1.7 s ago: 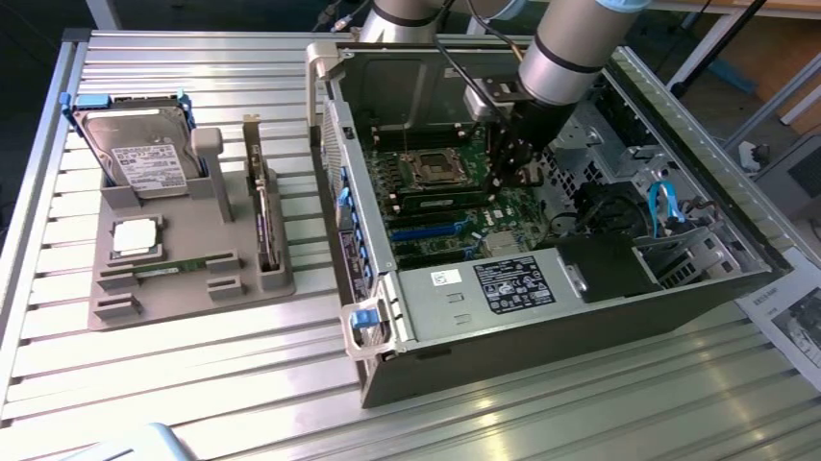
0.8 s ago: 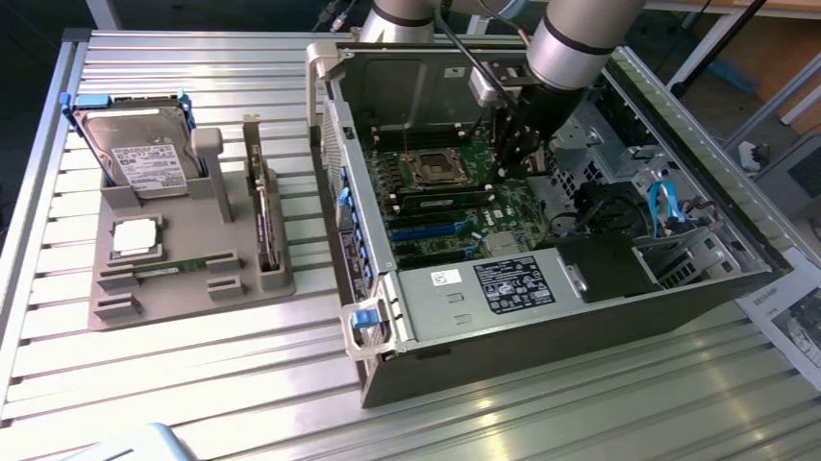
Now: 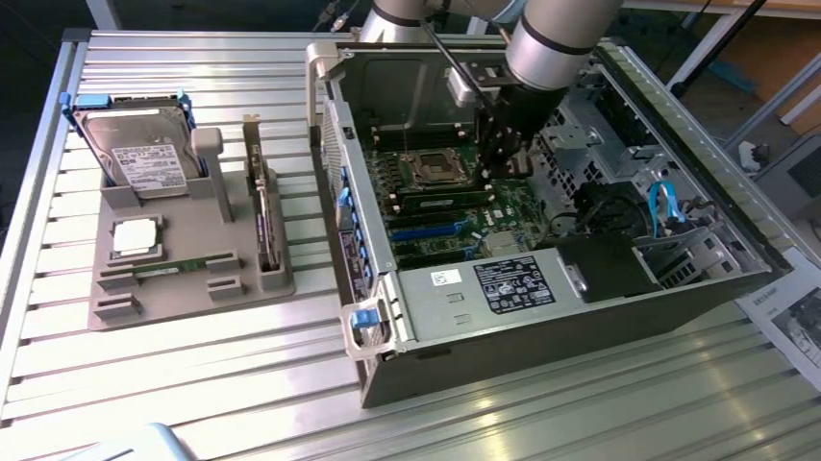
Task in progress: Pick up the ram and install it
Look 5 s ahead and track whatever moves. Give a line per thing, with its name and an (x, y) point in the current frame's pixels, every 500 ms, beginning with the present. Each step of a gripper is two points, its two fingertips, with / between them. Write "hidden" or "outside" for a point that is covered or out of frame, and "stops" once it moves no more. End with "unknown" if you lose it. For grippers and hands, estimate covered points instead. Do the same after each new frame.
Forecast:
black robot gripper: (480, 184)/(478, 179) (469, 186)/(467, 180) (458, 187)/(456, 182) (450, 186)/(449, 181) (449, 187)/(448, 181) (448, 188)/(447, 183) (446, 191)/(445, 186) stops

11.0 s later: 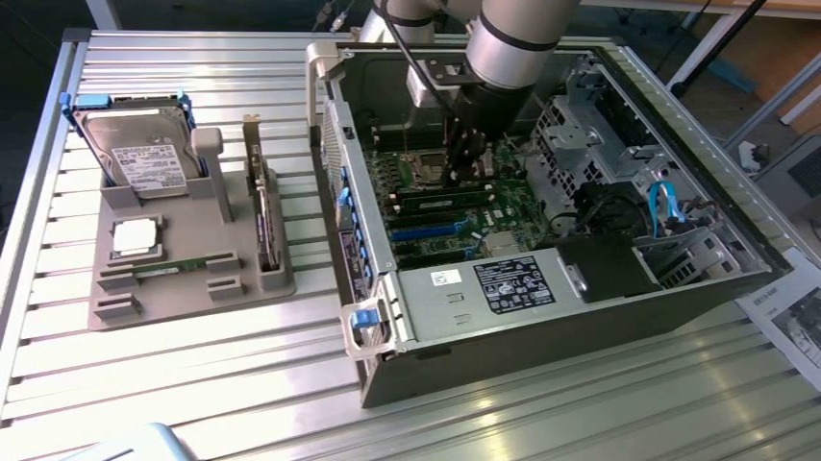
black robot gripper: (449, 184)/(448, 179) (441, 185)/(440, 180) (433, 186)/(431, 181) (424, 187)/(423, 182) (416, 188)/(415, 183) (412, 190)/(411, 185) (412, 192)/(410, 187) (411, 195)/(409, 190) stops

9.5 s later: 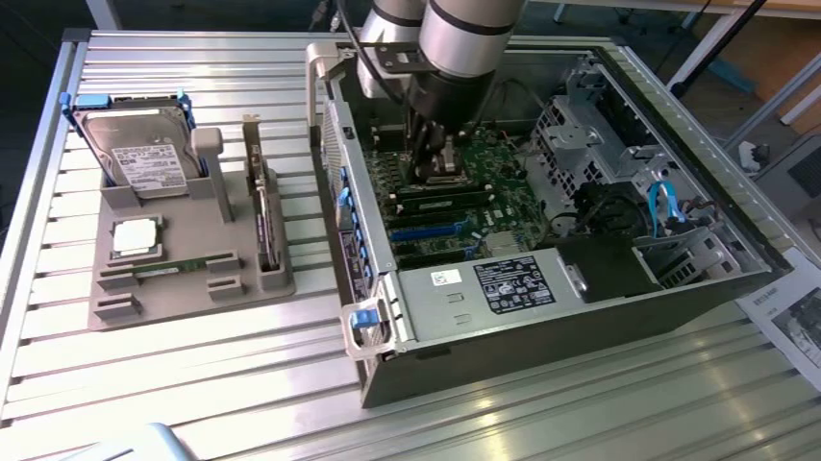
black robot gripper: (414, 181)/(413, 175) (416, 173)/(415, 167) (418, 165)/(417, 160) (419, 160)/(418, 155) (421, 156)/(419, 151) (422, 151)/(421, 146) (428, 151)/(426, 146) (433, 150)/(432, 145) (439, 150)/(437, 145) (452, 149)/(450, 144) (465, 148)/(464, 143)

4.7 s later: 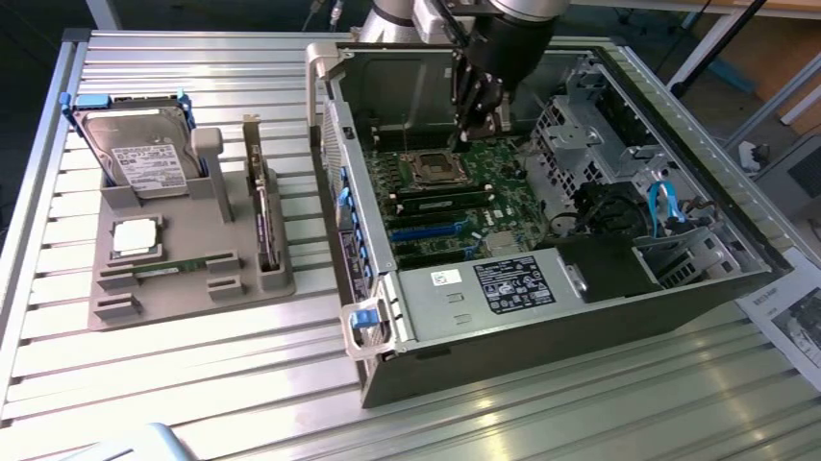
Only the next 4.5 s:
black robot gripper: (457, 149)/(455, 143) (470, 148)/(469, 143) (483, 147)/(482, 142) (494, 146)/(493, 141) (497, 145)/(496, 140) stops

